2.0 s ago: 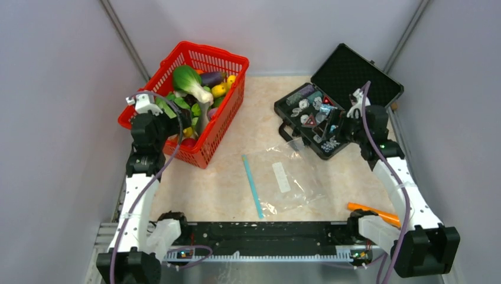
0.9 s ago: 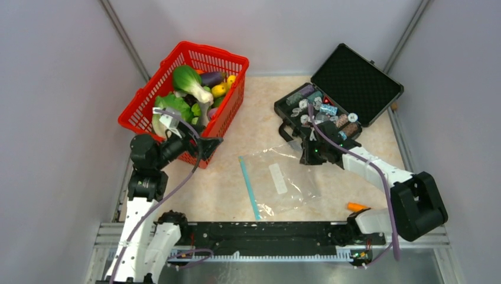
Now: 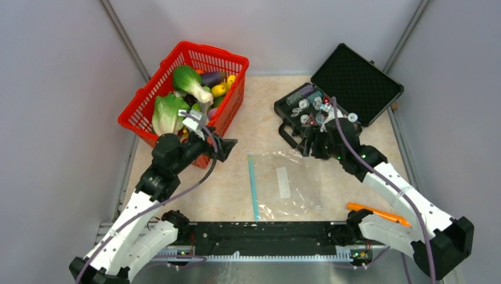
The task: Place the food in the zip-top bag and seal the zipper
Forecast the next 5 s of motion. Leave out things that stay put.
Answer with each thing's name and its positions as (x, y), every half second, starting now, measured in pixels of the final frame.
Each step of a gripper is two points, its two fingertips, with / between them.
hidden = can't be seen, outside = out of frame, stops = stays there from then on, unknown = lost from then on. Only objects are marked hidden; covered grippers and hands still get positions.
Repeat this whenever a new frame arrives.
clear zip-top bag with blue zipper: (285, 185) (286, 185) (287, 185) (286, 184) (284, 182) (284, 175) (286, 171) (287, 169) (287, 169) (287, 169) (288, 164)
grey toy fish: (204, 117) (204, 117) (204, 117) (204, 117) (204, 117) (207, 118) (217, 121) (222, 122) hidden (211, 119) (211, 119)
robot's left gripper: (217, 128)/(236, 139) (182, 124)/(206, 126) (172, 130)/(196, 128) (172, 132)/(196, 129) (177, 133)/(201, 131) (205, 134)/(226, 140) (231, 139)/(249, 151) (219, 135)/(240, 145) (204, 133)/(227, 139) (200, 126)/(225, 132) (246, 141)/(262, 153)
robot's right gripper: (297, 147)/(310, 147) (255, 179)/(267, 175) (247, 182)/(255, 179) (251, 183)/(254, 181) (251, 181)/(251, 181) (261, 161)/(261, 161) (266, 156)/(266, 156) (266, 155)/(266, 155) (266, 155)/(266, 155) (268, 155)/(268, 155) (272, 150)/(272, 150)

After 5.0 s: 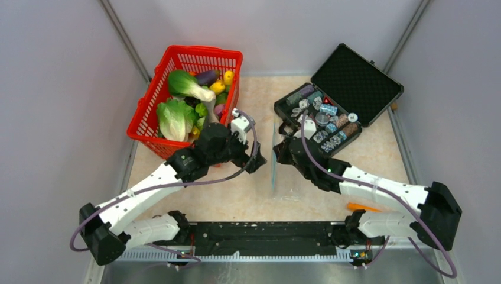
clear zip-top bag with blue zipper: (288, 163) (288, 159) (288, 158) (287, 159) (287, 159) (279, 158) (274, 156) (277, 157) (282, 154) (287, 151) (288, 153)
robot's left gripper: (249, 147)/(265, 159) (260, 149)/(275, 159) (262, 153)/(276, 162) (262, 150)/(274, 157) (263, 150)/(274, 156) (267, 152)/(267, 152) (270, 149)/(270, 149) (269, 147)/(269, 147) (257, 137)/(257, 137) (264, 136)/(266, 138) (255, 135)/(271, 142)
robot's right gripper: (274, 147)/(274, 147) (279, 143)/(279, 143) (279, 144)/(279, 144) (278, 145)/(278, 145) (278, 145)/(278, 145) (278, 147)/(279, 147) (274, 144)/(279, 145) (275, 143)/(278, 144) (281, 141)/(281, 141) (291, 137)/(291, 137) (285, 142)/(285, 142)

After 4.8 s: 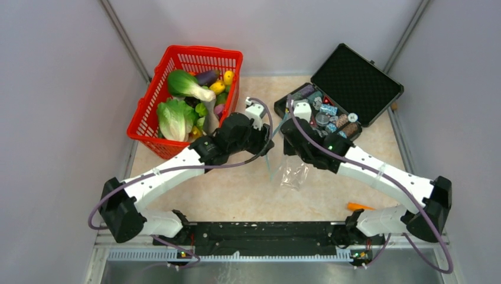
grey toy fish: (211, 119) hidden (211, 122) (211, 123) (211, 123) (210, 122) (209, 120) (215, 122) (232, 128) (252, 139) (262, 140)
robot's left gripper: (264, 139)/(273, 144) (233, 119)/(255, 125) (191, 105)/(214, 101) (204, 109)/(219, 107) (209, 109)/(213, 109) (207, 105)/(208, 105) (205, 98)/(206, 98) (222, 100)/(223, 101) (232, 107)/(232, 108) (249, 119)/(249, 120) (262, 121)/(263, 122)
robot's right gripper: (286, 141)/(286, 141) (281, 141)/(281, 141) (277, 143)/(277, 143) (275, 142)/(275, 142) (274, 143)/(274, 143) (273, 142)/(273, 142) (272, 142)/(272, 142) (272, 142)/(272, 142) stops

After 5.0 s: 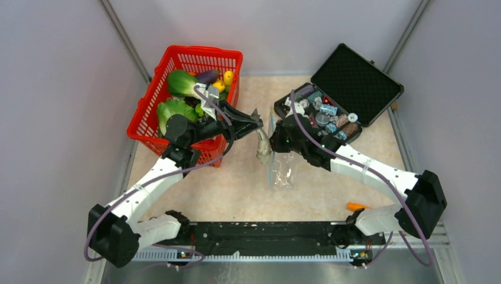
clear zip-top bag with blue zipper: (283, 151) (283, 151) (280, 152) (277, 152) (273, 150) (269, 140) (276, 143) (268, 146) (267, 145) (266, 144) (262, 142)
grey toy fish: (262, 140) (263, 139) (261, 140) (260, 141) (259, 142) (262, 144) (274, 159) (264, 163) (263, 163) (263, 163) (260, 158)
robot's left gripper: (262, 121)/(263, 122) (263, 121)/(263, 122) (255, 124)/(256, 126) (259, 125)/(259, 126) (259, 127)/(260, 128) (263, 125)/(265, 131) (256, 114)/(267, 133) (255, 122)/(267, 137) (258, 126)/(271, 137) (256, 127)/(265, 134) (261, 131)/(261, 131)
robot's right gripper: (268, 141)/(268, 141) (269, 141)/(269, 141) (268, 139)/(268, 139) (267, 138)/(267, 138) (266, 138)/(266, 138) (269, 133)/(269, 133) (272, 132)/(272, 132) (269, 131)/(269, 131) (270, 131)/(270, 131) (270, 129)/(270, 129) (274, 127)/(276, 127)

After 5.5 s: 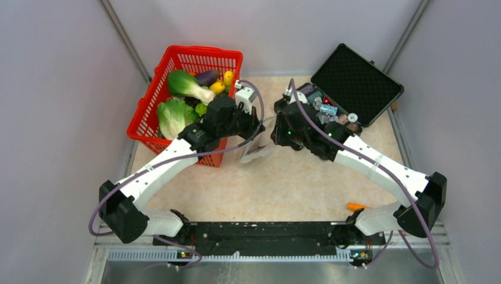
clear zip-top bag with blue zipper: (258, 140) (260, 141) (270, 139) (278, 141) (275, 145) (273, 146) stops
grey toy fish: (257, 153) (258, 155) (274, 156) (289, 161) (283, 162) (279, 162) stops
robot's left gripper: (265, 128)/(265, 128) (261, 125)/(261, 125) (258, 122)/(258, 122) (256, 132)/(257, 133) (244, 129)/(259, 133) (207, 109)/(230, 110) (189, 110)/(212, 107) (194, 123)/(210, 120) (192, 126)/(203, 125) (196, 128)/(196, 128) (196, 123)/(196, 123)
robot's right gripper: (271, 136)/(275, 136) (271, 140)/(273, 140) (282, 130)/(282, 130) (280, 132)/(280, 132) (270, 135)/(270, 135) (267, 134)/(267, 134) stops

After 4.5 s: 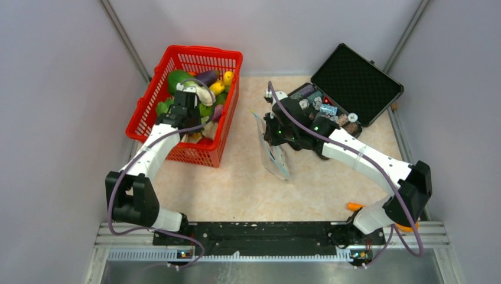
clear zip-top bag with blue zipper: (272, 147) (272, 147) (272, 147) (273, 148) (273, 148) (272, 148) (271, 146) (273, 135) (275, 130) stops
grey toy fish: (279, 161) (279, 161) (279, 161) (279, 161) (279, 161) (276, 158) (273, 154) (273, 144) (275, 141) (277, 143) (274, 145)
yellow toy banana: (195, 133) (195, 133) (195, 133) hidden hidden (197, 105) (210, 100) (237, 103) (255, 114) (266, 128) (269, 125)
robot's left gripper: (196, 128)/(197, 128) (195, 124)/(195, 124) (192, 128)/(202, 127) (194, 133)/(199, 132) (196, 132)/(196, 132) (197, 118)/(197, 118) (208, 115)/(208, 115) (228, 116)/(228, 116) (255, 140)/(255, 140) (257, 144)/(257, 144) (258, 136)/(258, 136)
robot's right gripper: (265, 138)/(265, 138) (264, 137)/(264, 137) (264, 138)/(264, 138) (264, 138)/(264, 138) (264, 139)/(264, 139) (265, 137)/(265, 137) (268, 135)/(268, 135) (274, 123)/(274, 123) (280, 117)/(280, 117) (281, 116)/(281, 116) (278, 119)/(278, 119)

